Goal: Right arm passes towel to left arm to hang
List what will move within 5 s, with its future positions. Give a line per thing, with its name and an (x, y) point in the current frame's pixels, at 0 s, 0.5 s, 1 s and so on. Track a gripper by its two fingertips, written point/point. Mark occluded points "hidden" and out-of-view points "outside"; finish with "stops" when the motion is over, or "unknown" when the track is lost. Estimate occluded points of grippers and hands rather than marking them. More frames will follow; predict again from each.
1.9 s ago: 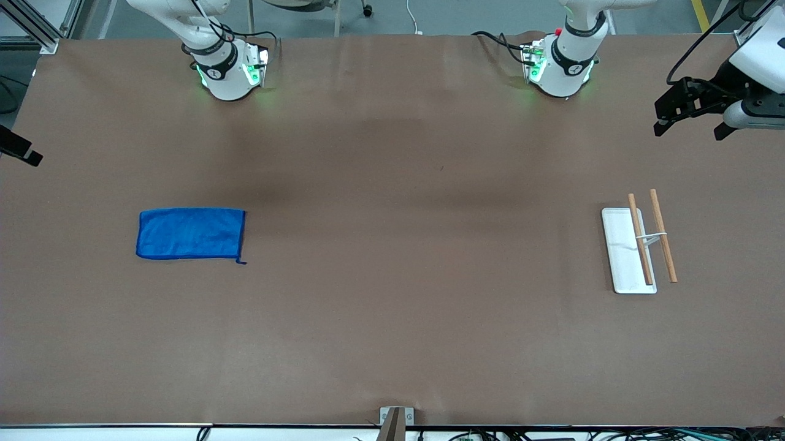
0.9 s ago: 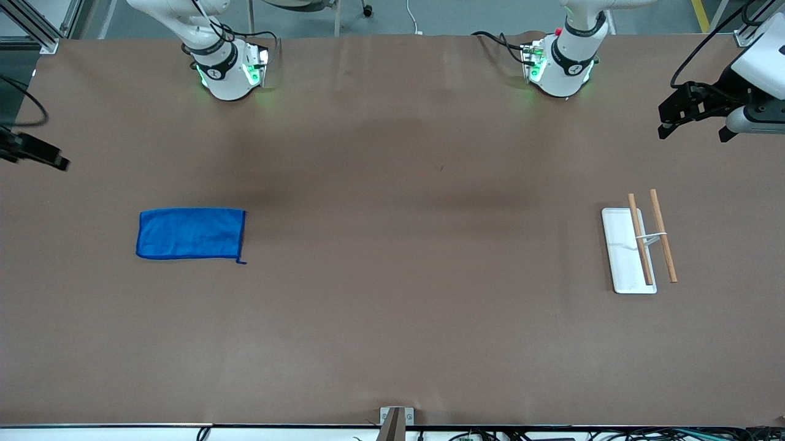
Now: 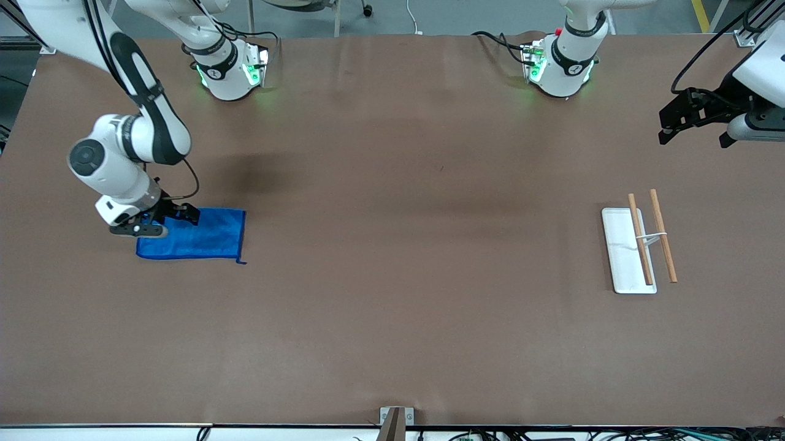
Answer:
blue towel: (191, 234) (191, 234) (195, 234) (200, 233) (210, 233) (290, 237) (382, 231) (412, 216) (431, 206) stops
robot's left gripper: (662, 141)/(718, 144) (662, 142)/(718, 145) (662, 144)/(717, 147) (662, 144)/(717, 147) (641, 144)/(691, 151) (539, 205)/(572, 216) (483, 241)/(498, 249) (463, 254)/(464, 258) (446, 234)/(442, 235) (456, 230)/(450, 228) (455, 222)/(449, 219)
robot's right gripper: (162, 220)/(193, 221) (174, 224)/(199, 224) (183, 225)/(190, 225) (178, 218)/(183, 218) (197, 220)/(203, 220) (288, 226)/(293, 225) (378, 220)/(382, 220) (421, 201)/(424, 200) (433, 194)/(436, 194) stops

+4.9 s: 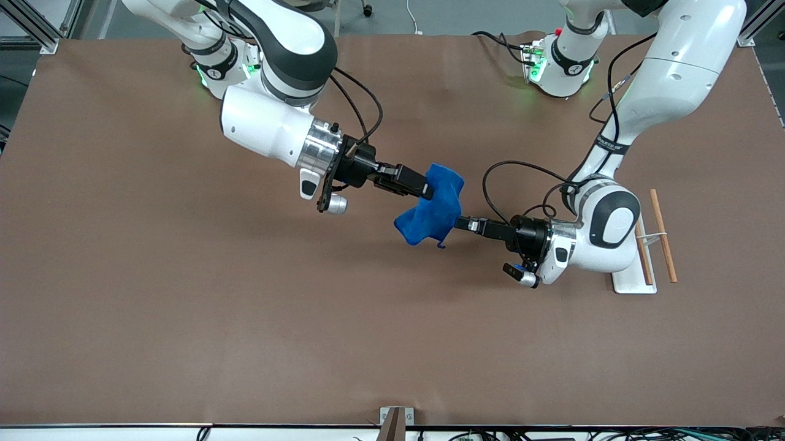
blue towel: (432, 207) (436, 208) (439, 208) (445, 211) (484, 238) (530, 257) (597, 256) (629, 250) (644, 223) (650, 223) (655, 228)
robot's left gripper: (455, 222)/(449, 219) (457, 220)/(451, 217) (465, 218)/(463, 217) (468, 221)/(468, 221) (498, 230)/(498, 230) (544, 244)/(545, 244) (621, 245)/(621, 245) (653, 234)/(654, 234) (679, 211)/(679, 211) (693, 211)/(694, 211) (697, 223)/(698, 223)
robot's right gripper: (433, 196)/(436, 196) (433, 196)/(436, 195) (433, 196)/(436, 195) (433, 196)/(436, 195) (404, 210)/(420, 209) (300, 253)/(327, 252) (184, 251)/(217, 254) (68, 203)/(110, 213) outside/(41, 169) stops

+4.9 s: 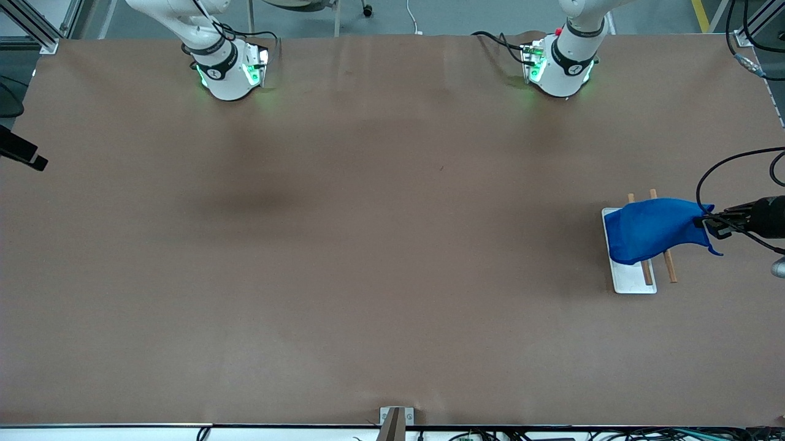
robot's left gripper: (695, 223)/(696, 222) (715, 222)/(716, 221) (713, 227)/(714, 226) (718, 226)/(719, 226) (716, 229)/(717, 228) (718, 229)/(719, 228) (713, 232)/(729, 229) (720, 238)/(753, 230) (678, 205)/(720, 195) (673, 172)/(725, 166) (675, 138)/(732, 137)

